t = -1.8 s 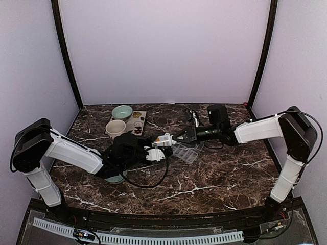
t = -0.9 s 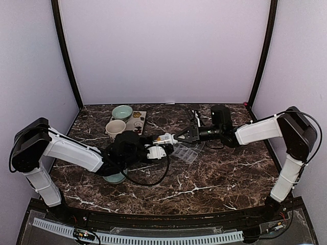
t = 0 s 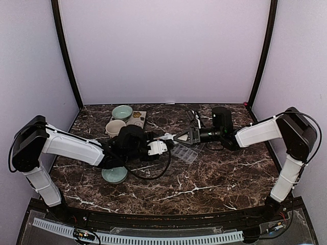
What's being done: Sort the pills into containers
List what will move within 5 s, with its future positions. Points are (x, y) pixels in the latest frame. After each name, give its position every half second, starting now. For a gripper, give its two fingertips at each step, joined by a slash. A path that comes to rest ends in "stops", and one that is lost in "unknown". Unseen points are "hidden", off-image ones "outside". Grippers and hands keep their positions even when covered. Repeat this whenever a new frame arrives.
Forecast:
robot's left gripper: (158, 135)/(161, 149) (156, 131)/(160, 146) (155, 130)/(160, 147) (156, 133)/(160, 148) (157, 137)/(160, 148) (156, 136)/(159, 147) (156, 135)/(159, 146) (155, 134)/(158, 145) (155, 133)/(159, 143) (157, 131)/(160, 141) (159, 131)/(161, 142)
robot's right gripper: (175, 139)/(175, 139) (175, 138)/(175, 138) (175, 138)/(175, 138) (175, 139)/(175, 139) (175, 139)/(175, 139) (175, 139)/(175, 140) (175, 139)/(176, 140) (177, 139)/(178, 139) (178, 138)/(179, 139) (181, 139)/(182, 140) (183, 138)/(186, 139)

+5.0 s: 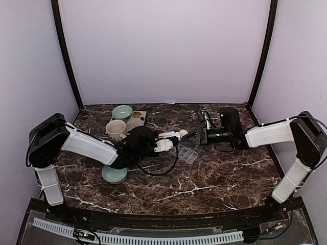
white pill bottle with orange label: (169, 137) (170, 140) (171, 143) (171, 145) (172, 147) (173, 149) (173, 149) (173, 147) stops
robot's left gripper: (159, 131)/(161, 142) (159, 134)/(161, 144) (160, 138)/(161, 148) (161, 139)/(162, 149) (161, 139)/(162, 148) (162, 142)/(163, 151) (162, 142)/(162, 151) (162, 140)/(162, 148) (162, 137)/(163, 145) stops
robot's right gripper: (183, 138)/(186, 139) (185, 138)/(188, 139) (185, 140)/(188, 141) (185, 142)/(188, 143) (185, 144)/(189, 145) stops

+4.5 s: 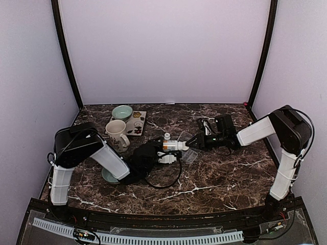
white pill bottle with orange label: (173, 145) (173, 144) (173, 143) (173, 143) (173, 143) (173, 144) (173, 146) (173, 148) (173, 146) (172, 142) (171, 137)
robot's right gripper: (187, 144)/(190, 145) (187, 144)/(190, 145) (186, 145)/(189, 146) (185, 145)/(186, 145) (183, 143)/(184, 144) (181, 143)/(182, 144) (180, 141)/(181, 141) (179, 141)/(180, 142) (183, 138)/(186, 139) (186, 141)/(189, 142) (186, 142)/(190, 143)

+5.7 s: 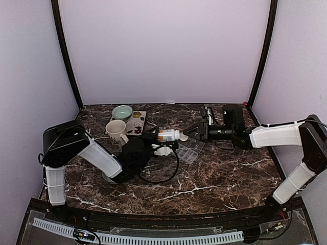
white pill bottle with orange label: (169, 135) (168, 135) (167, 133) (167, 133) (167, 133) (168, 134) (168, 134) (168, 137) (169, 141) (170, 142) (170, 144)
robot's left gripper: (157, 127)/(160, 136) (156, 127)/(159, 136) (156, 125)/(159, 134) (156, 125)/(159, 134) (156, 125)/(159, 134) (156, 126)/(159, 134) (156, 126)/(159, 134) (157, 128)/(160, 137) (158, 134)/(160, 142) (160, 134)/(161, 142) (159, 136)/(160, 144)
robot's right gripper: (183, 132)/(187, 134) (184, 133)/(188, 135) (186, 134)/(187, 135) (181, 142)/(182, 142) (178, 141)/(179, 141) (178, 138)/(179, 138) (179, 135)/(180, 135) (179, 135)/(180, 135) (179, 135)/(180, 136) (180, 138)/(181, 138) (180, 140)/(181, 141)

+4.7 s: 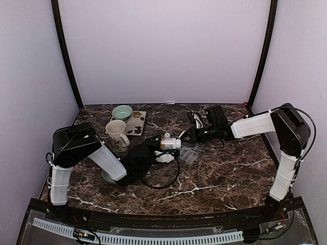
white pill bottle with orange label: (170, 143) (170, 145) (170, 147) (171, 148) (172, 150) stops
robot's left gripper: (160, 135)/(161, 143) (159, 137)/(160, 145) (160, 139)/(160, 147) (161, 139)/(161, 147) (162, 142)/(162, 149) (163, 140)/(162, 148) stops

